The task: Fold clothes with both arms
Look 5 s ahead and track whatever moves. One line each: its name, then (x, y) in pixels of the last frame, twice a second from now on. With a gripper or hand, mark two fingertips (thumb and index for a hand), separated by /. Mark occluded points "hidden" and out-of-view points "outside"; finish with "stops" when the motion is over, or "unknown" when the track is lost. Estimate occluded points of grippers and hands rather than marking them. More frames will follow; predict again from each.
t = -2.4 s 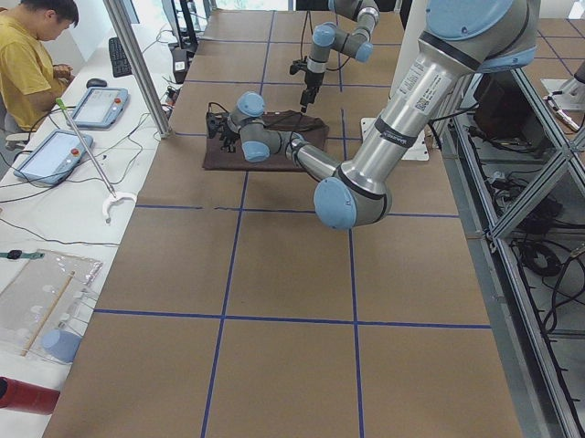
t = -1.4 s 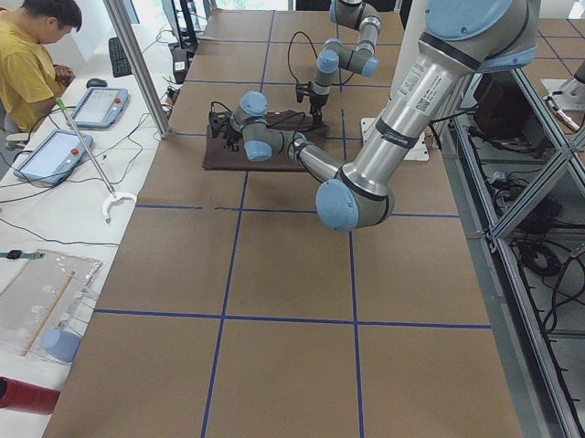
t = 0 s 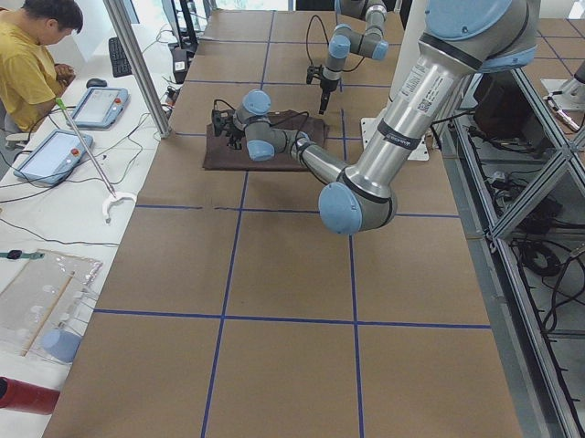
dark brown shirt: (265, 141) (265, 141) (265, 141) (265, 141) (265, 141) (269, 140) (275, 139) (279, 138) stops
robot's left gripper: (228, 145)/(227, 136) (230, 144)/(229, 135) (231, 144)/(229, 135) (231, 144)/(229, 135) (231, 143)/(230, 134) (248, 141)/(246, 132) (307, 140)/(303, 132) (335, 162)/(328, 151) (340, 169)/(333, 159) (336, 166)/(335, 163) (337, 152)/(337, 152)
robot's right gripper: (321, 114)/(324, 101) (315, 123)/(323, 118) (313, 124)/(321, 120) (314, 124)/(322, 121) (318, 123)/(319, 123) (320, 121)/(320, 120) (330, 116)/(331, 116) stops

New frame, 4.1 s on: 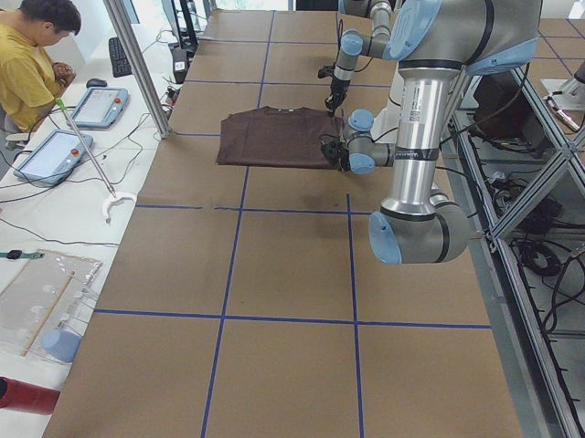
dark brown shirt: (279, 138) (280, 137) (281, 135) (280, 134) (269, 136) (258, 137) (251, 138) stops
hand on the right: (69, 66)/(74, 73) (67, 68)/(73, 75) (65, 71)/(72, 76) (63, 73)/(71, 78) (60, 73)/(67, 77) stops
robot's left gripper: (340, 169)/(333, 160) (336, 164)/(335, 163) (338, 150)/(338, 150) (336, 127)/(336, 127) (299, 121)/(299, 121) (256, 131)/(256, 131) (210, 153)/(208, 148) (213, 166)/(210, 145) (222, 208)/(229, 187) (208, 251)/(224, 226) (204, 273)/(218, 245)
robot's right gripper: (331, 116)/(331, 116) (331, 116)/(331, 115) (332, 113)/(333, 113) (324, 99)/(325, 99) (291, 93)/(292, 93) (263, 102)/(263, 102) (224, 105)/(228, 103) (215, 78)/(228, 74) (241, 46)/(247, 39) (271, 17)/(272, 11) (285, 11)/(286, 4)

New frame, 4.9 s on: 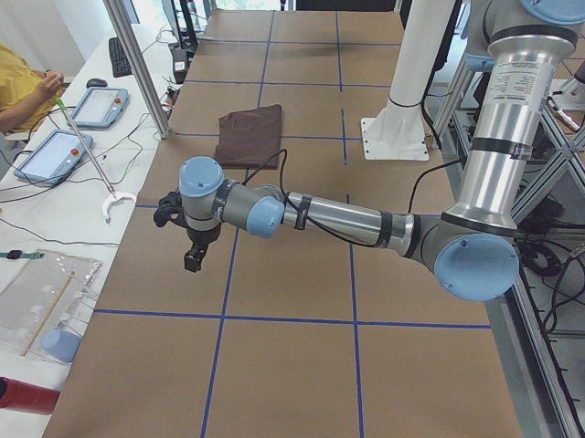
robot's left gripper: (199, 269)/(214, 241) (256, 300)/(264, 269) (274, 305)/(281, 273) (272, 299)/(279, 268) (260, 279)/(271, 249) (264, 271)/(275, 242) (268, 272)/(279, 243) (267, 271)/(278, 242) (263, 267)/(275, 239) (260, 264)/(272, 235) (258, 262)/(271, 234)

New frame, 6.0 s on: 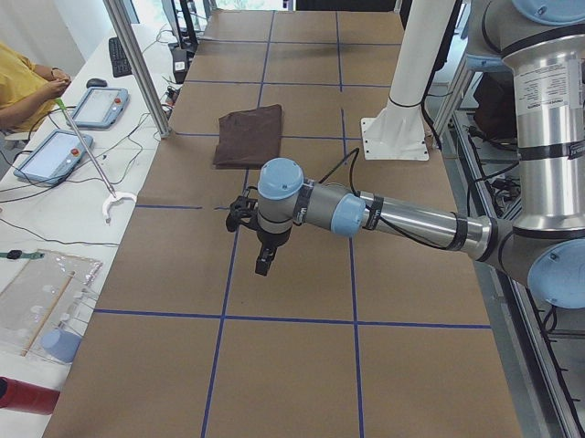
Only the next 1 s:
robot's left gripper: (264, 272)/(275, 243) (279, 298)/(285, 268) (286, 317)/(288, 285)

